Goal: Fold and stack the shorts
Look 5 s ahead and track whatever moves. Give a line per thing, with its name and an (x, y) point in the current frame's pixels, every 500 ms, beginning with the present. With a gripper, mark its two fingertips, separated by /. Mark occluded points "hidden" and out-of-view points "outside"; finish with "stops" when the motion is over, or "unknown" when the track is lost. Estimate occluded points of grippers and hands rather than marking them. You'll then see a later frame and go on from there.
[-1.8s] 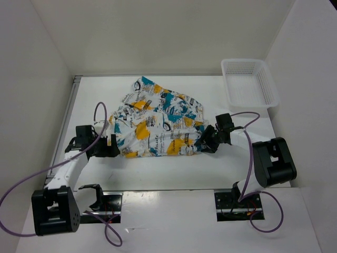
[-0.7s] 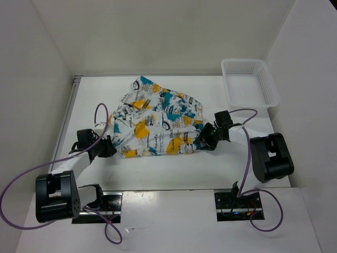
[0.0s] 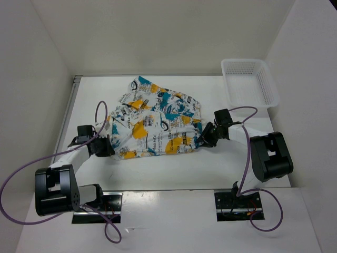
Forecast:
white, teal and yellow printed shorts: (153, 122) (153, 121) (153, 107) (154, 103) (156, 107) (159, 109) (148, 120) (140, 129) (146, 124) (147, 123) (152, 134)
robot's left gripper: (115, 152)/(115, 152) (113, 149)/(113, 149) (109, 117)/(109, 117) (100, 92)/(100, 92) (96, 79)/(96, 79) (90, 70)/(90, 70) (69, 67)/(69, 67) (97, 68)/(97, 68) (105, 77)/(105, 77) (108, 95)/(108, 95) (115, 136)/(115, 136)
robot's right gripper: (196, 142)/(199, 145) (198, 142)/(198, 142) (201, 112)/(201, 112) (205, 94)/(205, 94) (214, 93)/(214, 93) (222, 96)/(222, 96) (239, 115)/(239, 115) (197, 108)/(197, 108) (187, 94)/(187, 94) (189, 100)/(189, 100) (198, 120)/(198, 120)

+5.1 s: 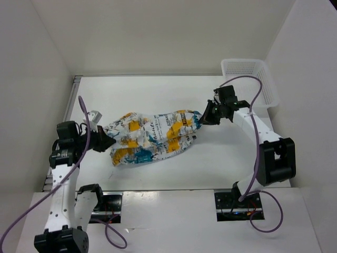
white, teal and yellow printed shorts: (153, 137) (154, 144) (154, 144) (153, 144) (148, 142) stops
robot's left gripper: (116, 140)/(116, 140) (111, 161)/(122, 161) (116, 134)/(117, 135) (120, 145)/(124, 145) (106, 134)/(109, 133) (116, 128)/(117, 128) (120, 154)/(121, 154) (115, 145)/(122, 144) (109, 162)/(117, 161) (118, 166)/(118, 166) (116, 150)/(116, 150)
robot's right gripper: (199, 123)/(199, 123) (201, 135)/(212, 141) (204, 127)/(204, 127) (181, 141)/(181, 141) (178, 146)/(178, 146) (177, 140)/(178, 140) (179, 151)/(182, 151) (198, 136)/(206, 141) (195, 142)/(202, 147) (197, 147)/(197, 147) (196, 137)/(207, 144)

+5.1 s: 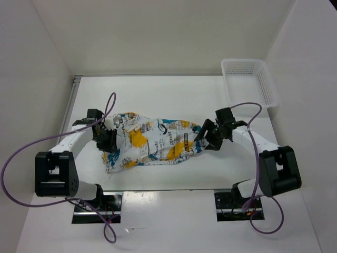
white, teal and yellow printed shorts: (147, 141) (147, 141) (158, 137) (159, 133) (159, 133) (159, 133) (158, 131) (158, 130) (156, 129) (155, 127) (151, 128)
robot's left gripper: (113, 151)/(118, 152) (115, 151)/(120, 150) (130, 144)/(135, 145) (116, 133)/(122, 133) (117, 157)/(126, 156) (125, 156)/(125, 156) (123, 137)/(123, 137) (123, 134)/(123, 134) (123, 127)/(123, 127) (114, 103)/(114, 103) (108, 121)/(108, 121)
robot's right gripper: (195, 140)/(205, 148) (197, 145)/(199, 147) (200, 143)/(203, 146) (203, 127)/(211, 135) (202, 126)/(211, 134) (205, 136)/(214, 146) (204, 139)/(208, 145) (205, 137)/(211, 144) (208, 142)/(208, 142) (206, 109)/(206, 109) (197, 131)/(197, 131)

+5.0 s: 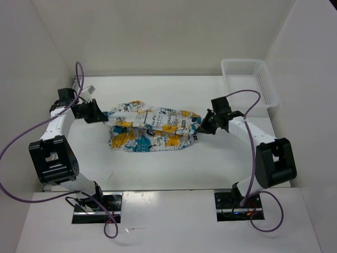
white, teal and yellow printed shorts: (151, 128) (150, 129) (150, 129) (150, 129) (151, 128) (155, 129) (159, 130) (155, 133) (145, 137) (142, 138) (138, 138)
robot's left gripper: (108, 119)/(108, 119) (111, 143)/(111, 143) (100, 124)/(107, 123) (123, 130)/(128, 130) (125, 138)/(129, 137) (126, 142)/(130, 141) (125, 141)/(129, 140) (125, 137)/(128, 137) (125, 137)/(128, 136) (121, 137)/(124, 136) (114, 126)/(117, 125)
robot's right gripper: (197, 130)/(197, 130) (198, 135)/(198, 135) (202, 126)/(210, 133) (193, 132)/(201, 140) (195, 134)/(196, 136) (204, 130)/(204, 130) (203, 113)/(203, 113) (187, 110)/(187, 110) (137, 122)/(137, 122) (130, 132)/(130, 132) (121, 134)/(123, 133)

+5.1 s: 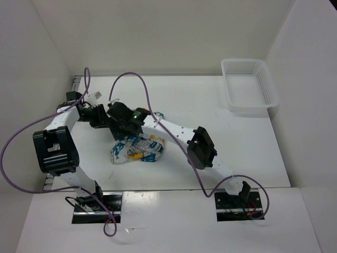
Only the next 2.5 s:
robot's left gripper: (111, 126)/(114, 125) (109, 121)/(109, 121) (132, 129)/(132, 129) (128, 139)/(128, 139) (128, 129)/(128, 129) (126, 123)/(128, 123)
robot's right gripper: (115, 137)/(127, 131) (131, 123)/(131, 123) (152, 135)/(152, 135) (157, 145)/(157, 145) (148, 119)/(148, 119) (140, 106)/(154, 107)

